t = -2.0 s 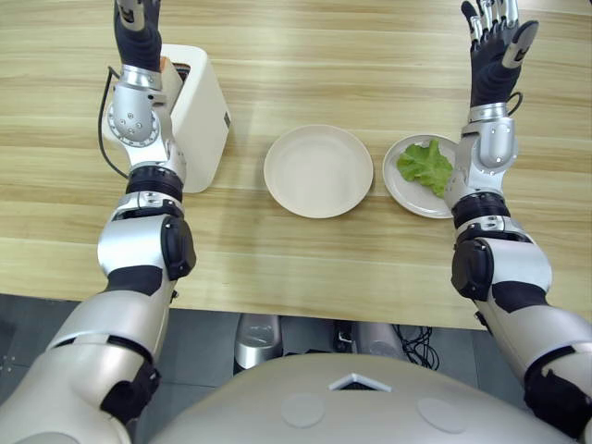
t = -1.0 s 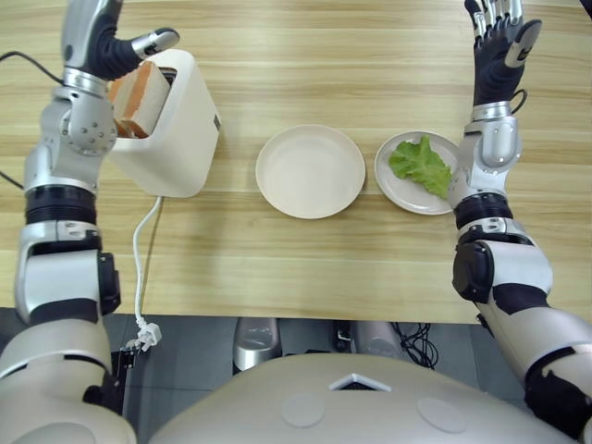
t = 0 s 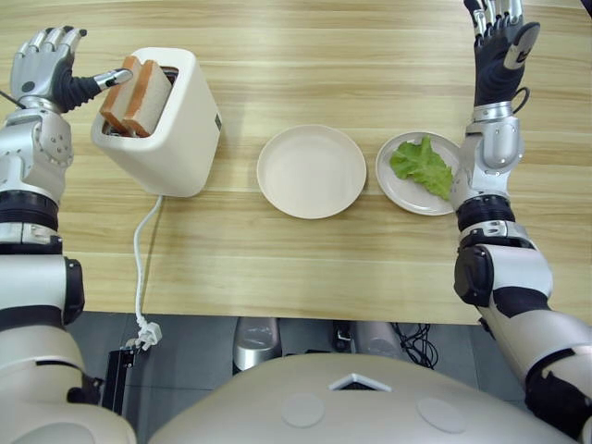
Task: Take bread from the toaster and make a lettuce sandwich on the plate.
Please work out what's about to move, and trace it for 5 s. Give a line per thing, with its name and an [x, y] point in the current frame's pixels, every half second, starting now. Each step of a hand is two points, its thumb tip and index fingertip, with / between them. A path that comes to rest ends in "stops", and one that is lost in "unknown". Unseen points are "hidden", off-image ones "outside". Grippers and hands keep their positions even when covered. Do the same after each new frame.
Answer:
white bread slice: [127, 102] [127, 102] [127, 102] [128, 102] [129, 103] [130, 100] [127, 92] [120, 72] [109, 38] [136, 14] [216, 37]
left robot hand: [131, 74]/[86, 32] [142, 90]/[100, 52] [135, 95]/[99, 61] [134, 97]/[105, 69] [132, 99]/[112, 77] [131, 95]/[116, 80] [126, 82]/[112, 71] [104, 54]/[90, 44] [78, 16]/[66, 9] [100, 0]/[89, 0] [183, 18]/[171, 17]
right robot hand: [537, 25]/[513, 0] [538, 21]/[515, 0] [534, 20]/[511, 0] [531, 19]/[509, 0] [528, 19]/[507, 0] [525, 18]/[504, 0] [524, 17]/[503, 0] [523, 17]/[502, 0] [519, 18]/[499, 0] [513, 18]/[493, 0] [504, 13]/[484, 0]

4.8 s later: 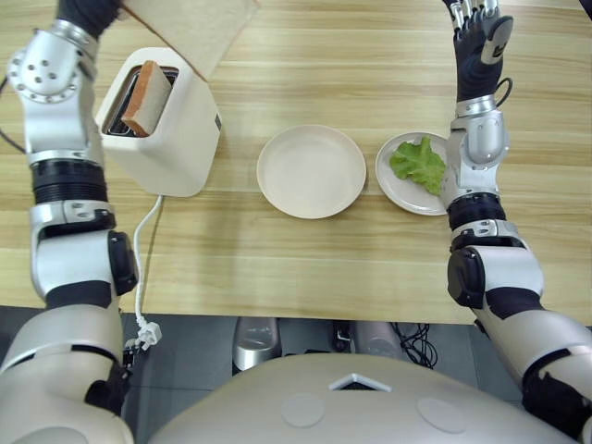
white bread slice: [190, 16] [257, 69] [300, 123] [306, 166] [308, 169] [316, 159] [315, 160] [312, 164] stops
left robot hand: [151, 0]/[139, 0] [231, 44]/[220, 42] [284, 94]/[274, 92] [295, 140]/[285, 138] [298, 133]/[288, 130] [309, 112]/[303, 96] [300, 91]/[293, 58] [285, 69]/[275, 20] [285, 71]/[276, 19] [287, 71]/[278, 20] [288, 72]/[281, 22]
right robot hand: [509, 18]/[488, 0] [498, 7]/[477, 0] [489, 0]/[468, 0] [486, 0]/[464, 0] [483, 0]/[460, 0] [449, 29]/[445, 0] [433, 95]/[438, 58] [424, 168]/[434, 131] [417, 191]/[426, 153] [422, 172]/[421, 158] [423, 166]/[419, 159]

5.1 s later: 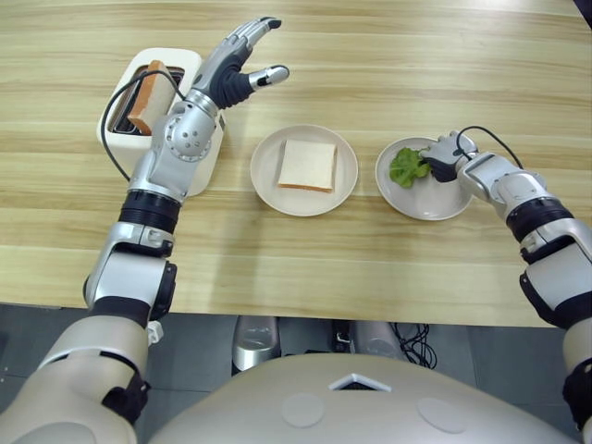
white bread slice: [307, 165] [307, 165] [307, 165] [307, 165] [307, 165] [304, 169] [296, 178] [293, 182] stops
green lettuce leaf: [420, 166] [426, 152] [417, 141] [370, 148] [322, 155] [295, 163] [300, 172] stops
round beige plate: [303, 169] [303, 169] [303, 169] [303, 169] [303, 169] [301, 173] [294, 182] stops
left robot hand: [289, 72]/[281, 22] [292, 66]/[285, 17] [290, 66]/[282, 19] [289, 64]/[281, 17] [288, 61]/[279, 15] [288, 60]/[278, 14] [288, 61]/[278, 14] [289, 53]/[279, 6] [233, 42]/[208, 0] [172, 56]/[136, 22] [165, 97]/[135, 67]
right robot hand: [423, 166]/[419, 159] [433, 146]/[426, 138] [425, 130]/[415, 120] [375, 137]/[365, 127] [325, 144]/[315, 134] [299, 156]/[288, 139] [310, 175]/[297, 140] [323, 184]/[311, 140] [337, 170]/[324, 119] [347, 149]/[334, 88] [352, 135]/[342, 68]

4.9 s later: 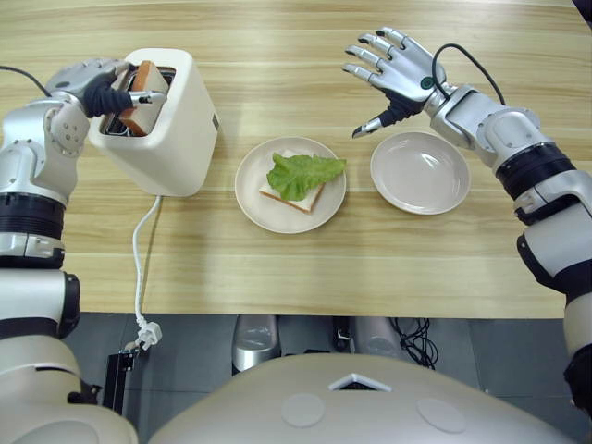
white bread slice: [146, 103] [149, 101] [151, 100] [152, 81] [151, 55] [206, 45] [273, 78] [309, 144] [305, 167] [302, 173] [302, 166]
left robot hand: [166, 97]/[134, 67] [162, 98]/[138, 70] [159, 100]/[143, 74] [146, 64]/[132, 45] [130, 17]/[116, 7] [180, 1]/[167, 0] [255, 39]/[243, 37] [305, 117]/[294, 110] [302, 140]/[292, 135] [299, 146]/[290, 142] [298, 139]/[288, 134]
right robot hand: [352, 135]/[342, 68] [351, 137]/[341, 71] [349, 138]/[340, 74] [347, 140]/[339, 76] [346, 141]/[337, 77] [353, 96]/[356, 33] [359, 81]/[356, 6] [346, 137]/[321, 61] [324, 179]/[303, 128] [316, 195]/[298, 152] [319, 196]/[302, 152]

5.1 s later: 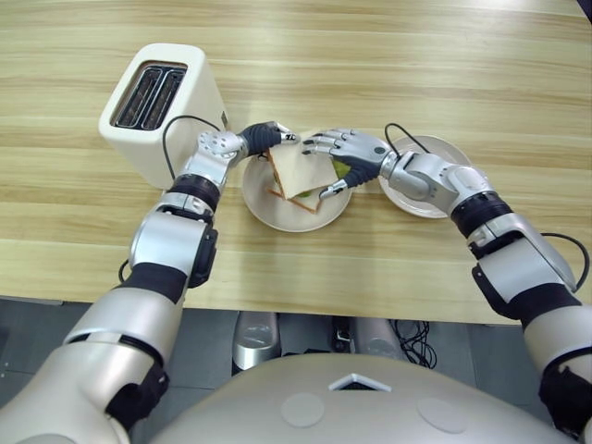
white bread slice: [300, 180] [298, 181] [296, 181] [293, 180] [291, 179] [290, 179] [289, 178] [289, 180] [298, 172] [304, 154] [304, 138]
white bread slice: [302, 165] [303, 162] [303, 166] [301, 166] [299, 166] [298, 164] [296, 163] [296, 166] [304, 159] [312, 141] [313, 124]
green lettuce leaf: [310, 175] [310, 175] [308, 175] [305, 173] [303, 172] [303, 171] [302, 170] [302, 172] [310, 165] [316, 148] [316, 132]
round beige plate: [298, 184] [298, 184] [295, 184] [292, 180] [290, 178] [289, 178] [287, 178] [287, 180] [295, 172] [302, 154] [302, 136]
left robot hand: [298, 138]/[288, 132] [298, 136]/[287, 131] [295, 142]/[285, 137] [298, 109]/[288, 111] [303, 68]/[294, 74] [283, 50]/[296, 12] [239, 218]/[262, 206] [233, 249]/[245, 248] [247, 229]/[253, 228] [259, 202]/[264, 200] [263, 179]/[268, 177]
right robot hand: [320, 196]/[302, 152] [325, 200]/[304, 153] [320, 215]/[298, 169] [317, 216]/[297, 173] [315, 217]/[296, 176] [334, 165]/[307, 95] [380, 243]/[355, 226] [356, 245]/[341, 243] [336, 236]/[325, 235] [328, 218]/[320, 217] [328, 194]/[322, 192]

